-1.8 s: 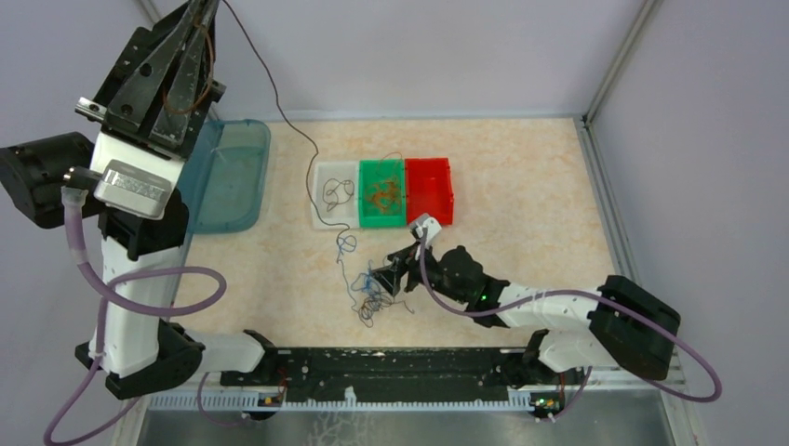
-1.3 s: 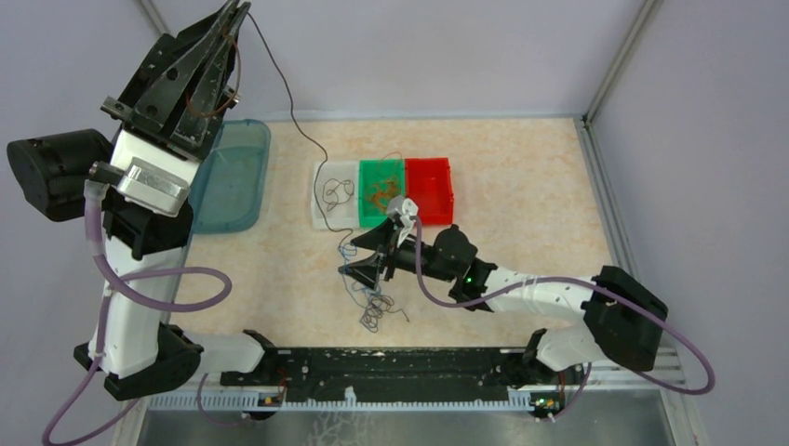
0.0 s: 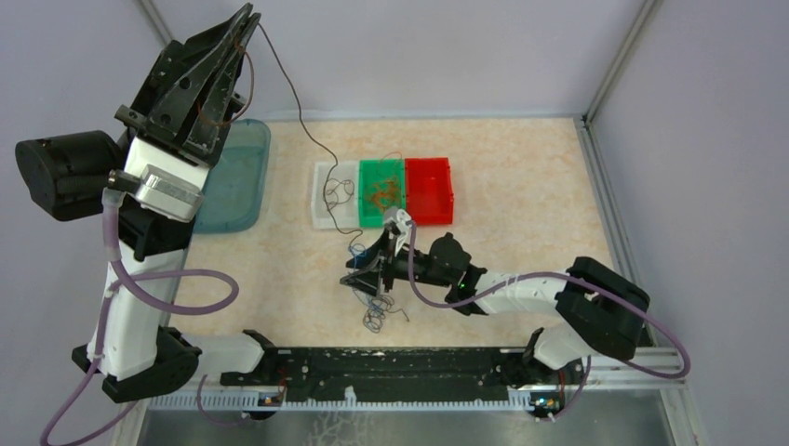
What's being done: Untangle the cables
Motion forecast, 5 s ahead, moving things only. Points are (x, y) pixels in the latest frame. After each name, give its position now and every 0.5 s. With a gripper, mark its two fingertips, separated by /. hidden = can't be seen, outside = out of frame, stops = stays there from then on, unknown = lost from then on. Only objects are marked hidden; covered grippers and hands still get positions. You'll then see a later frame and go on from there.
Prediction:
brown cable: (301, 126) (328, 62) (341, 74) (370, 117) (346, 137) (342, 159) (338, 186) (335, 197) (335, 199) (335, 200) (329, 215)
brown cable: (380, 313) (383, 314) (383, 314) (399, 299) stops
blue cable: (361, 262) (378, 271) (383, 267) (409, 246) (416, 251) (419, 252) stops
blue cable: (370, 288) (373, 280) (374, 280) (383, 270) stops
robot's left gripper: (252, 10)/(252, 10) outside outside (353, 62)/(353, 62) (338, 83)/(338, 83) (334, 97)/(334, 97) (340, 139)/(340, 139) (344, 176)/(344, 176) (329, 181)/(329, 181) (330, 164)/(335, 188) (326, 153)/(328, 180)
robot's right gripper: (340, 279)/(345, 265) (367, 276)/(367, 276) (379, 268)/(379, 268) (406, 240)/(406, 240) (419, 251)/(419, 251) (422, 254)/(422, 254) stops

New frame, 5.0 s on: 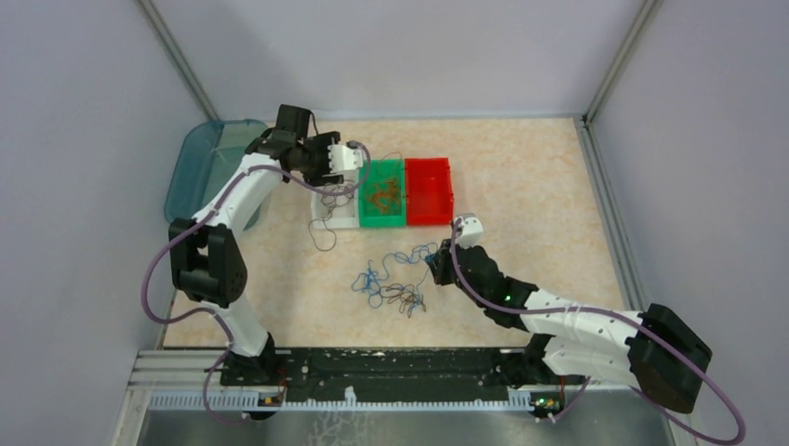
brown cable: (328, 217) (327, 218) (327, 218) (327, 218) (327, 218) (324, 202) (332, 199) stops
robot's left gripper: (326, 152)/(329, 178) (324, 203)/(322, 223) (304, 221)/(310, 237) (306, 225)/(315, 236) (307, 232)/(309, 236) (312, 191)/(312, 191) (337, 166)/(337, 166) (343, 168)/(343, 168) (339, 182)/(343, 194) (333, 146)/(344, 178) (363, 189)/(369, 230)
robot's right gripper: (427, 256)/(428, 256) (428, 256)/(428, 256) (427, 256)/(428, 256) (428, 256)/(428, 256) (428, 256)/(428, 256) (428, 256)/(428, 256) (426, 255)/(427, 254) (428, 255)/(428, 255) (430, 256)/(430, 256) (430, 257)/(430, 257) (401, 234)/(401, 234)

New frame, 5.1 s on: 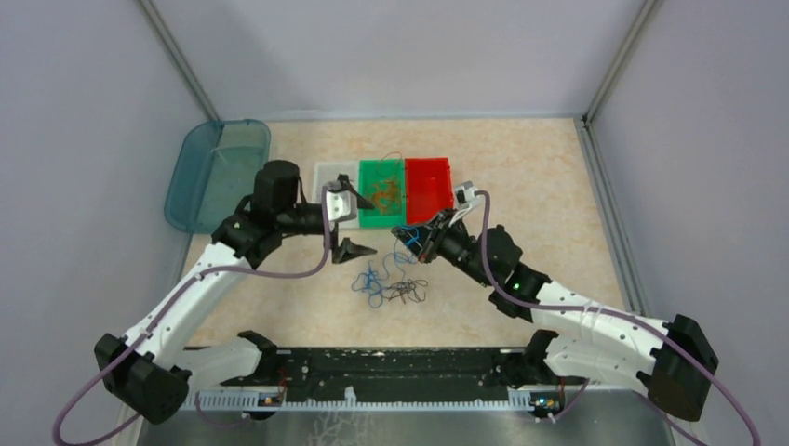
brown cable: (403, 291) (391, 285) (393, 282) (392, 277) (389, 275) (387, 290) stops
blue cable: (409, 239) (397, 237) (392, 246) (396, 248) (399, 246) (405, 223) (428, 205) (458, 189) (451, 210) (454, 218) (452, 218)
robot's left gripper: (374, 209)/(376, 249) (394, 242)/(392, 262) (393, 242)/(393, 242) (393, 236)/(393, 236) (397, 234)/(397, 234) (401, 211)/(401, 211) (423, 197)/(423, 197) (450, 190)/(450, 190) (443, 195)/(444, 197) (421, 189)/(423, 194) (405, 156)/(413, 184)
robot's right gripper: (394, 228)/(394, 228) (376, 221)/(376, 221) (379, 247)/(389, 234) (382, 264)/(390, 253) (381, 255)/(387, 249) (390, 266)/(397, 262) (441, 232)/(450, 232) (480, 224)/(487, 226) (487, 224)/(493, 225) (473, 224)/(492, 228) (454, 218)/(471, 223)

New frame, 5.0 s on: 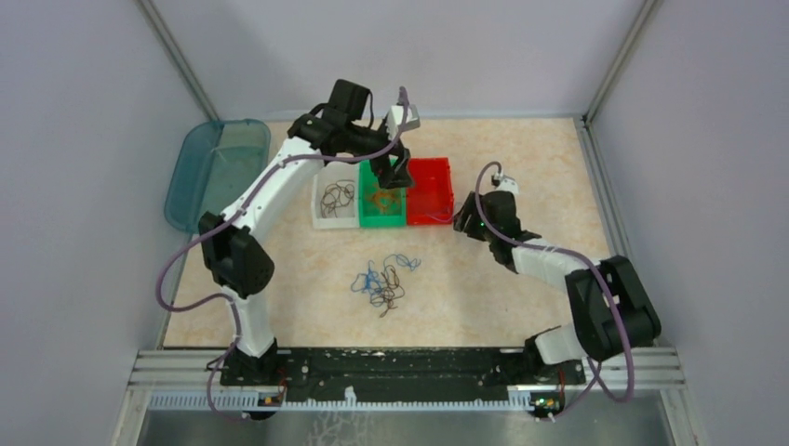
blue cable: (452, 218) (441, 208) (440, 207) (435, 186) (427, 166) (422, 178) (425, 189) stops
blue cable: (390, 270) (390, 270) (390, 270) (390, 270) (390, 270) (390, 270) (390, 270) (390, 270) (390, 270) (390, 270) (386, 251)
robot's left gripper: (407, 157)/(415, 184) (374, 159)/(387, 187) (365, 165)/(380, 194) (353, 164)/(369, 195) (340, 161)/(358, 190) (333, 165)/(352, 193) (328, 164)/(347, 192) (328, 164)/(347, 193) (326, 163)/(345, 192) (320, 171)/(339, 201) (320, 170)/(339, 201)
robot's right gripper: (455, 218)/(472, 224) (453, 216)/(463, 217) (457, 222)/(467, 223) (460, 219)/(460, 219) (440, 163)/(440, 163) (436, 184)/(436, 184) (418, 190)/(418, 189) (420, 190)/(429, 188) (407, 185)/(421, 180) (408, 259)/(420, 253) (412, 267)/(416, 265)

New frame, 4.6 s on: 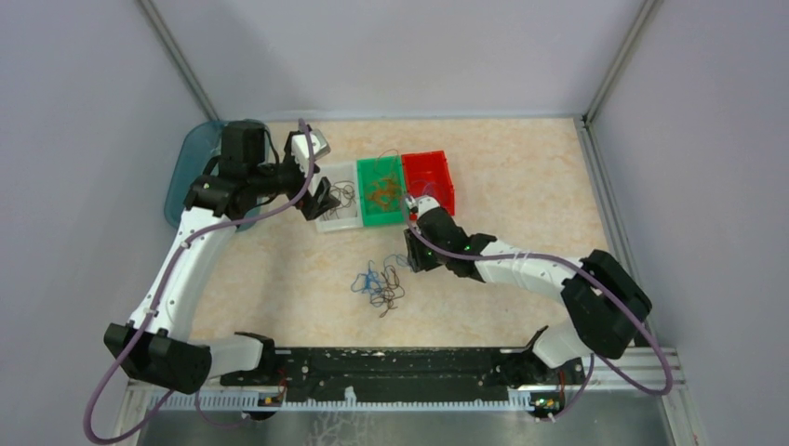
red bin: (428, 185) (428, 185) (428, 185) (428, 185) (428, 185) (428, 185) (428, 185) (429, 185) (434, 192) (440, 202) (440, 202)
blue cable: (425, 193) (425, 193) (425, 193) (425, 193) (425, 193) (425, 193) (425, 193) (427, 194) (431, 200) (436, 209) (436, 209)
blue cable: (390, 270) (384, 244) (379, 219) (365, 214) (418, 178) (423, 190) (423, 189) (424, 189) (429, 194) (434, 202) (434, 202)
robot's left gripper: (320, 171)/(339, 201) (319, 171)/(338, 202) (323, 181)/(340, 213) (329, 190)/(342, 224) (324, 189)/(339, 222) (323, 189)/(338, 222) (321, 188)/(337, 221) (320, 187)/(336, 219) (320, 187)/(336, 219) (318, 186)/(335, 219) (310, 183)/(330, 214)
robot's right gripper: (408, 261)/(419, 256) (410, 261)/(410, 260) (381, 205)/(381, 205) (384, 177)/(384, 177) (427, 152)/(428, 152) (425, 164)/(429, 163) (431, 157)/(445, 153) (444, 169)/(455, 167) (450, 187)/(453, 186) (456, 204)/(468, 202) (394, 215)/(411, 206)

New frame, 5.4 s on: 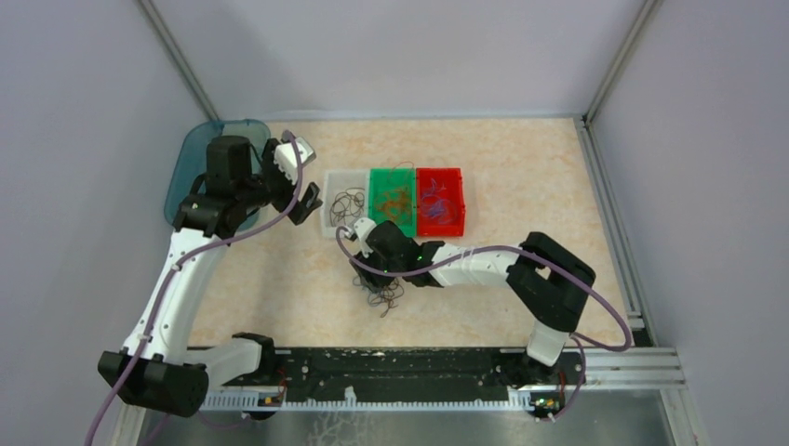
blue cable: (367, 285) (366, 285) (357, 276) (384, 235) (424, 195) (439, 200) stops
robot's left gripper: (296, 173)/(321, 201) (294, 171)/(320, 200) (294, 172)/(320, 202) (293, 171)/(319, 200) (293, 171)/(319, 200) (308, 195)/(327, 226) (318, 225)/(330, 257) stops
robot's right gripper: (362, 282)/(372, 270) (361, 279)/(367, 273) (352, 262)/(352, 262) (346, 213)/(347, 213) (430, 165)/(431, 164) (435, 174)/(451, 171) (384, 250)/(397, 240) (389, 282)/(398, 276) (381, 263)/(383, 262) (379, 259)/(391, 251) (403, 287)/(417, 280)

